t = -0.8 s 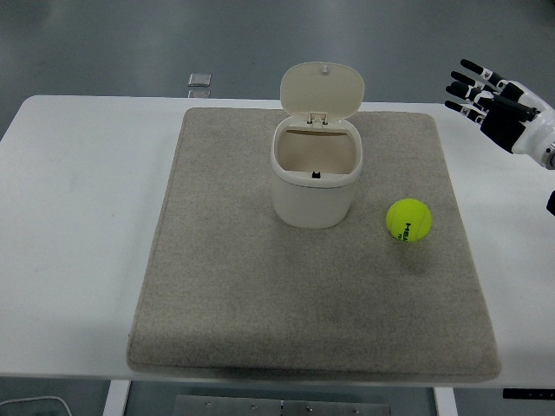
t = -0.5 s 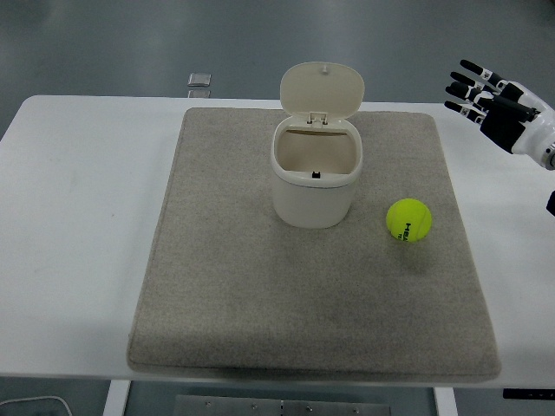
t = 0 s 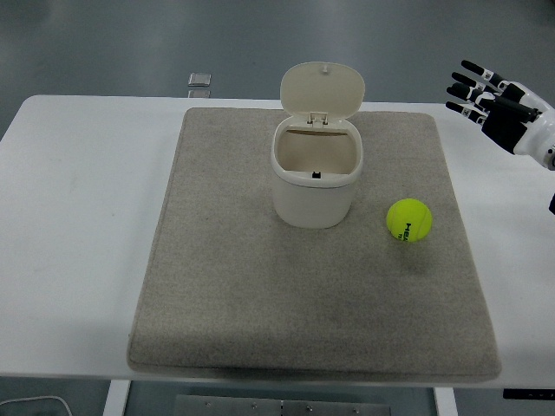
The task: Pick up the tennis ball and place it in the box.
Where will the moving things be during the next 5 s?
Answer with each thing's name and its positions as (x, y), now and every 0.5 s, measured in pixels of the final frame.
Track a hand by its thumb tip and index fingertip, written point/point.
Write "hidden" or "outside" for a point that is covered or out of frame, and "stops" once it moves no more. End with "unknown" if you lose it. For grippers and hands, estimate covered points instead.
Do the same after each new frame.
yellow tennis ball: (408, 220) (408, 220) (408, 220) (408, 220) (408, 220) (408, 220) (408, 220) (409, 220) (410, 217) (422, 186) (393, 151)
black and white robot hand: (453, 86)/(462, 63) (457, 84)/(466, 61) (453, 103)/(461, 72) (450, 130)/(454, 88) (450, 181)/(436, 125) (432, 229)/(401, 173) (421, 237)/(391, 184) (413, 243)/(384, 195) (412, 239)/(388, 201) (424, 211)/(397, 168) (396, 180)/(367, 130)

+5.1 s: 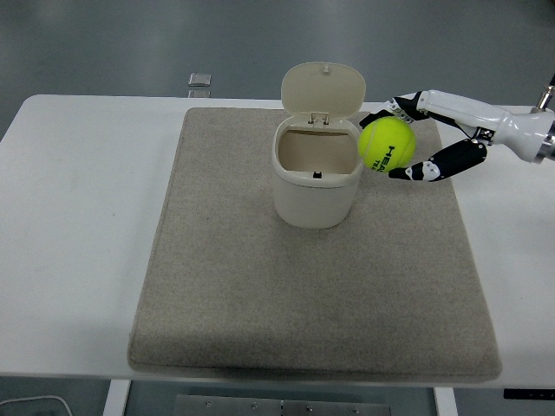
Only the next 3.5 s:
yellow tennis ball: (387, 145) (347, 139) (331, 140) (327, 159) (323, 171) stops
black and white robot hand: (389, 174)/(360, 124) (349, 166)/(322, 118) (333, 166)/(307, 119) (340, 169)/(313, 111) (372, 161)/(348, 98) (409, 134)/(399, 83) (433, 111)/(431, 80) (456, 93)/(450, 72)

